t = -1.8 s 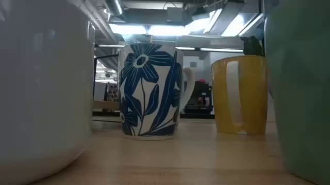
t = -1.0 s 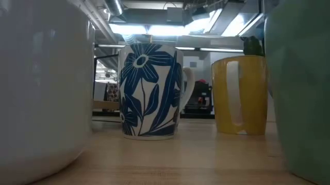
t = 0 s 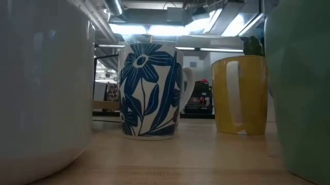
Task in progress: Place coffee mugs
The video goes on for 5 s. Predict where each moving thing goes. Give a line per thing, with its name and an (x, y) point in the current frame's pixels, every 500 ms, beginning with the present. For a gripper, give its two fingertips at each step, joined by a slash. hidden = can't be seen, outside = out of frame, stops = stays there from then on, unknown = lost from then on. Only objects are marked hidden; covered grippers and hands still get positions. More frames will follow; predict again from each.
left gripper: outside outside outside outside (31, 5)/(81, 6) outside (34, 23)/(80, 28) (30, 29)/(74, 36) (30, 34)/(68, 42) (33, 36)/(65, 43) (42, 38)/(58, 44)

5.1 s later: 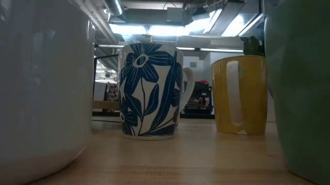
white mug: (23, 87) (21, 87) (33, 64) (41, 21) (68, 30) (77, 63) (75, 76) (76, 79) (78, 80) stops
left gripper: (44, 39)/(57, 44) (42, 37)/(54, 42) outside outside (92, 38)/(95, 40) (86, 53)/(90, 55) (84, 67)/(88, 69) (88, 63)/(92, 64) (92, 51)/(97, 50) (97, 38)/(102, 37) (121, 11)/(130, 13)

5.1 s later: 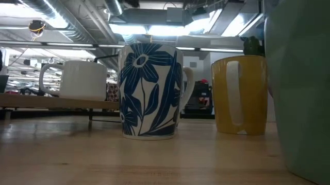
white mug: (79, 81) (79, 81) (79, 81) (79, 81) (80, 81) (79, 81) (77, 81) (75, 81) (74, 81) stops
blue floral mug: (156, 95) (156, 95) (156, 95) hidden hidden hidden hidden (157, 81) (139, 72) (120, 64) (109, 64)
left gripper: (126, 5)/(137, 7) (140, 45)/(148, 44) (143, 71)/(151, 69) (141, 77)/(148, 75) (139, 77)/(145, 76) (139, 76)/(143, 75) (144, 70)/(149, 69) (145, 64)/(149, 63) (127, 56)/(131, 55) (110, 48)/(114, 46) (97, 51)/(102, 48)

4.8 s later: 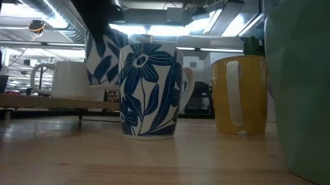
blue floral mug: (109, 59) (108, 72) stops
yellow mug with white handle: (240, 95) (240, 95) (240, 95) (240, 95) (240, 95) (240, 95) (240, 95) (240, 95) (240, 95) (237, 95) (224, 95)
left gripper: (99, 44)/(103, 41) (95, 62)/(100, 59) (93, 63)/(98, 60) outside outside outside (218, 49)/(222, 46) (214, 45)/(218, 41) (209, 40)/(213, 36) (205, 35)/(208, 31) (202, 32)/(205, 29)

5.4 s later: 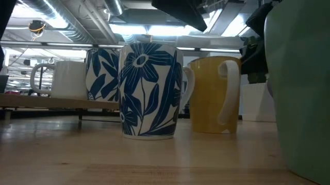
yellow mug with white handle: (214, 95) (214, 95) (210, 95) (195, 53) (184, 21) hidden (6, 13) (11, 45) (21, 55) (18, 59) (18, 59)
left gripper: (203, 32)/(207, 28) (198, 73)/(205, 68) (200, 78)/(204, 74) (192, 35)/(196, 33) (187, 3)/(191, 1) outside outside (16, 21)/(13, 18) (37, 37)/(33, 34) (33, 44)/(29, 41) (31, 43)/(24, 41)
right gripper: (230, 73)/(235, 76) (230, 72)/(235, 75) (229, 72)/(235, 75) (234, 83)/(240, 86) (238, 91)/(245, 94) stops

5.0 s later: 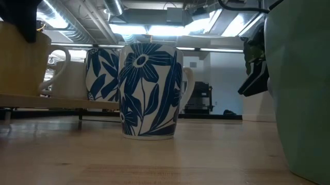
lavender faceted mug: (302, 100) (302, 100) (302, 100) (302, 100) (300, 100) (294, 98) (253, 86) (207, 56) (187, 27) hidden (85, 31)
right gripper: (239, 92)/(245, 96) (255, 88)/(266, 90) (271, 83)/(286, 85) (286, 80)/(302, 82) (296, 82)/(304, 83) (291, 80)/(296, 81) (250, 68)/(255, 69) (208, 41)/(212, 43) (193, 11)/(197, 13) outside outside

